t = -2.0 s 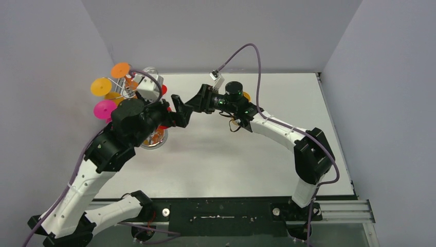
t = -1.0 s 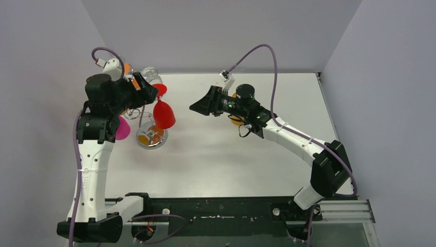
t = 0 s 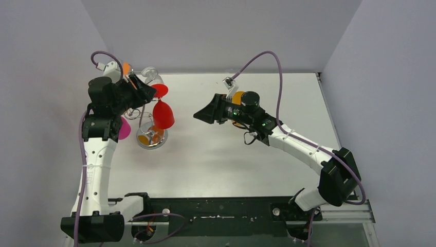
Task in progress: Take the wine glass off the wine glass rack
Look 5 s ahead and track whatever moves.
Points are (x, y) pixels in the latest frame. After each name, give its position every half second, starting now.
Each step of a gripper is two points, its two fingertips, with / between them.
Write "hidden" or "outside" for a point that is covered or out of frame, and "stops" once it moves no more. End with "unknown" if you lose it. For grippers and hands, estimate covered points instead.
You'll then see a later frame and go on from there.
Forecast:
red wine glass: (163, 109) (163, 108) (160, 104) (158, 101) (156, 102) (155, 105) (153, 106) (149, 102) (150, 100) (153, 99) (156, 99)
robot's left gripper: (147, 92)/(155, 89) (149, 92)/(153, 91) (150, 91)/(152, 90) (152, 89)/(153, 89) (152, 90)/(152, 89) (149, 93)/(150, 92) (146, 93)/(147, 92) (141, 90)/(142, 89) (144, 87)/(145, 86) (144, 86)/(145, 85) (148, 87)/(149, 86)
robot's right gripper: (194, 115)/(201, 114) (195, 115)/(202, 114) (196, 117)/(203, 116) (196, 117)/(204, 116) (197, 115)/(206, 115) (198, 114)/(207, 114) (198, 116)/(208, 116) (199, 115)/(210, 115) stops

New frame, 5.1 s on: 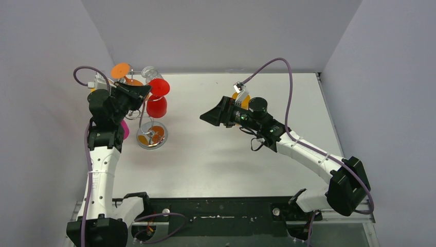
red wine glass: (157, 99) (170, 94) (186, 107) (199, 115) (204, 120) (206, 120) (207, 121) (208, 121) (207, 120) (206, 120) (206, 124)
robot's left gripper: (150, 87)/(150, 86) (164, 82)/(165, 81) (184, 97)/(185, 96) (196, 106)/(197, 106) (200, 113)/(200, 113) (200, 116)/(203, 119) (209, 132)/(211, 134) (210, 129)/(211, 130) (210, 131)/(211, 132) (211, 132)/(211, 133) (212, 147)/(212, 147)
robot's right gripper: (201, 116)/(212, 116) (201, 115)/(212, 116) (207, 114)/(215, 113) (210, 113)/(212, 113) (209, 117)/(209, 117) (209, 117)/(209, 116) (210, 121)/(211, 120) (211, 122)/(211, 121) (211, 121)/(211, 121) (211, 121)/(212, 120) (227, 111)/(233, 105)

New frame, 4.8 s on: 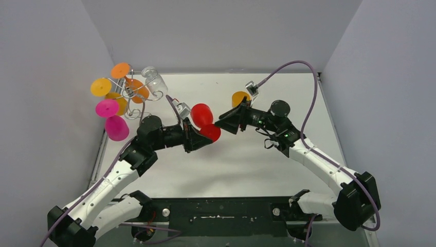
red wine glass: (205, 122) (209, 129) (212, 133) (212, 136) (213, 138) (214, 140) (215, 141) (214, 142) (218, 138) (218, 131) (217, 124)
robot's left gripper: (212, 140)/(213, 140) (210, 154)/(210, 155) (208, 163)/(208, 164) (207, 165)/(207, 166) (205, 165)/(204, 166) (204, 166)/(204, 167) (204, 167)/(204, 168) (204, 165)/(203, 170) (202, 157)/(202, 169) (194, 144)/(199, 162) (185, 134)/(198, 153)
robot's right gripper: (215, 121)/(219, 116) (237, 105)/(245, 100) (235, 106)/(240, 102) (221, 118)/(223, 115) (218, 126)/(219, 123) (216, 126)/(216, 125) (216, 128)/(216, 127) (215, 129)/(215, 128) (217, 128)/(217, 128) (217, 126)/(218, 125) (211, 120)/(212, 119)

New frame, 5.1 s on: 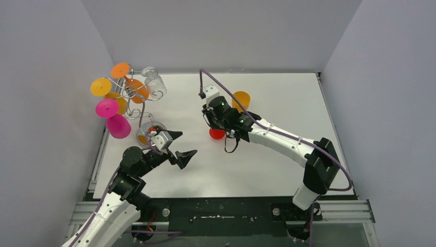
red wine glass: (217, 121) (223, 113) stops
robot's left gripper: (183, 133)/(197, 149) (176, 129)/(192, 144) (177, 129)/(193, 144) (177, 129)/(193, 144) (176, 129)/(193, 143) (168, 131)/(185, 135) (157, 147)/(173, 140) (150, 155)/(166, 144) (143, 157)/(156, 142) (140, 152)/(153, 138) (144, 148)/(158, 136)
robot's right gripper: (210, 118)/(211, 117) (213, 109)/(215, 108) (209, 106)/(211, 106) (212, 106)/(213, 106) (209, 106)/(213, 104) (203, 107)/(214, 102) (203, 119)/(215, 113) (209, 116)/(222, 109) (212, 116)/(226, 109) stops

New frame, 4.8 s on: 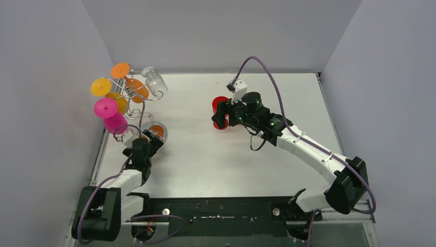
clear wine glass: (155, 82) (158, 80) (162, 77) (164, 75) (167, 73) stops
chrome wire glass rack: (142, 111) (144, 106) (148, 101) (150, 99) stops
pink wine glass: (112, 117) (106, 113) (114, 104) (117, 101) (120, 99) stops
yellow wine glass: (110, 97) (114, 91) (121, 83) (124, 81) stops
orange wine glass: (131, 84) (136, 80) (143, 74) (146, 72) stops
robot's left gripper: (143, 150)/(157, 137) (144, 143)/(159, 132) (148, 136)/(163, 127) (150, 133)/(166, 125) (151, 132)/(167, 125) (152, 136)/(167, 128) (158, 140)/(173, 133) (164, 133)/(179, 130) (172, 103)/(187, 105) (163, 74)/(179, 72) (152, 64)/(168, 60)
robot's right gripper: (213, 117)/(227, 111) (214, 117)/(228, 111) (216, 118)/(230, 111) (216, 117)/(231, 111) (216, 117)/(231, 111) (216, 117)/(231, 110) (217, 116)/(232, 110) (219, 116)/(233, 110) stops

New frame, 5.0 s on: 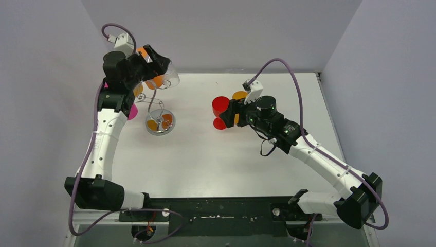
robot's left gripper: (152, 64)/(168, 59) (154, 61)/(167, 57) (157, 62)/(170, 58) (161, 63)/(171, 59) (160, 60)/(168, 55) (159, 60)/(163, 57) (159, 58)/(161, 57) (158, 59)/(160, 57) (160, 61)/(162, 59) (164, 61)/(165, 60) (168, 62)/(169, 61)

